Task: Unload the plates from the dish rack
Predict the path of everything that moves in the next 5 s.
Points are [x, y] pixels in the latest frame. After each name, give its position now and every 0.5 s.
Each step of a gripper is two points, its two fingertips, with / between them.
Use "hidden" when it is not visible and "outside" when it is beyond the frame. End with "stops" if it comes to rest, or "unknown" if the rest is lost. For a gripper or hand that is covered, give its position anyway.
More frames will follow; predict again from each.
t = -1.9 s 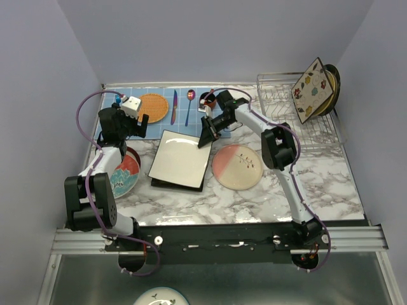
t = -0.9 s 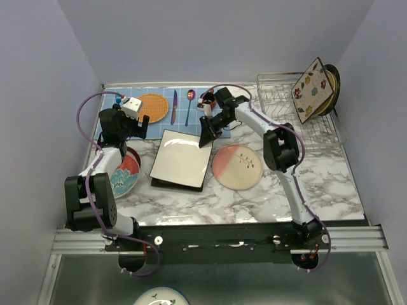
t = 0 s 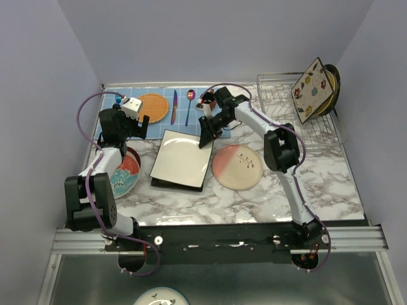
robot's left gripper: [128, 116]/[147, 123] [128, 116]/[147, 124] [128, 116]/[147, 124] [129, 118]/[148, 125] [131, 120]/[150, 127] [139, 122]/[157, 128] [138, 124]/[157, 131] [140, 129]/[158, 136] stops
robot's right gripper: [201, 147]/[204, 146] [205, 147]/[209, 145] [206, 147]/[210, 144] [212, 140]/[217, 137] [226, 127]/[231, 123] [289, 88]/[296, 86] [323, 75]/[331, 74] [329, 84]/[337, 83] [325, 90]/[332, 89] [325, 90]/[331, 89] [323, 92]/[330, 91]

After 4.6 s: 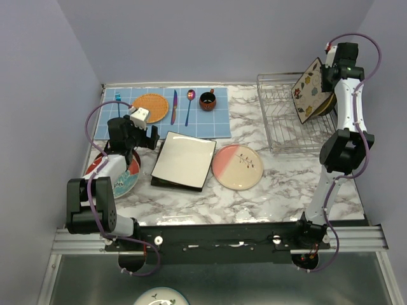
floral square plate: [312, 90] [312, 90] [311, 90] [310, 90] [309, 85] [299, 87] [274, 103] [247, 123] [222, 132] [206, 131] [193, 138]
robot's left gripper: [141, 128]/[159, 136] [143, 129]/[160, 137] [143, 129]/[160, 137] [143, 130]/[160, 137] [143, 130]/[160, 137] [143, 130]/[160, 137] [141, 124]/[158, 131] [132, 114]/[150, 119] [129, 114]/[148, 118] stops
robot's right gripper: [325, 90]/[331, 89] [324, 92]/[329, 91] [323, 89]/[323, 89] [323, 90]/[323, 90] [333, 88]/[333, 88] [323, 83]/[323, 83] [295, 102]/[295, 102] [269, 116]/[269, 116] [242, 121]/[242, 121] [226, 119]/[226, 119] [212, 124]/[212, 124]

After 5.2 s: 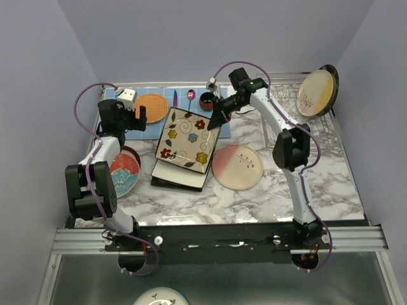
floral square plate: [188, 140] [185, 144] [182, 149] [181, 151] [181, 154] [181, 156] [181, 157] stops
robot's right gripper: [208, 128]/[208, 128] [203, 131]/[203, 131] [200, 136]/[200, 136] [201, 138]/[201, 138] [201, 141]/[201, 141] [201, 144]/[201, 144] [200, 145]/[200, 145] stops

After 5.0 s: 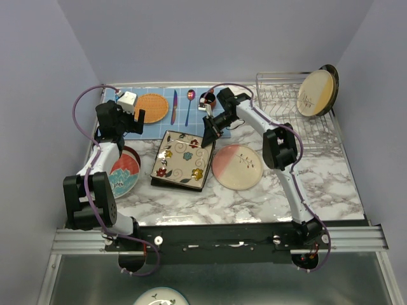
robot's right gripper: [202, 147]/[202, 147] [203, 147]/[204, 146] [205, 145]/[206, 144] [205, 145]/[207, 143] [204, 145]/[207, 143] [204, 145]/[207, 142] [205, 144]/[208, 142] [205, 144]/[208, 141] [207, 142]/[210, 139] [208, 142]/[211, 139] [217, 128]/[222, 124]

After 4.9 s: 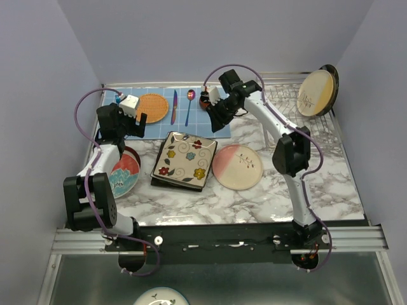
robot's left gripper: [125, 117]/[144, 123] [133, 118]/[152, 125] [138, 121]/[157, 129] [139, 123]/[157, 130] [141, 126]/[158, 133] stops
robot's right gripper: [213, 131]/[217, 127] [254, 106]/[259, 103] [307, 89]/[315, 88] [328, 86]/[335, 85] [325, 92]/[332, 91] [328, 93]/[336, 92] [325, 93]/[336, 92] [331, 92]/[333, 92] stops

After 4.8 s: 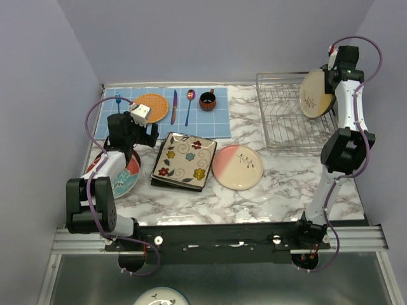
cream and yellow round plate: [317, 93] [316, 93] [315, 92] [314, 92] [312, 91] [309, 90] [309, 91] [311, 92] [307, 88] [294, 83] [285, 82]
robot's right gripper: [331, 92]/[331, 92] [328, 91]/[330, 91] [326, 94]/[333, 93] [326, 94]/[332, 93] [323, 93]/[330, 92] [315, 94]/[321, 93] [312, 95]/[315, 95] [313, 95]/[316, 95] [320, 90]/[323, 90] [315, 85]/[318, 85] [285, 99]/[287, 99]

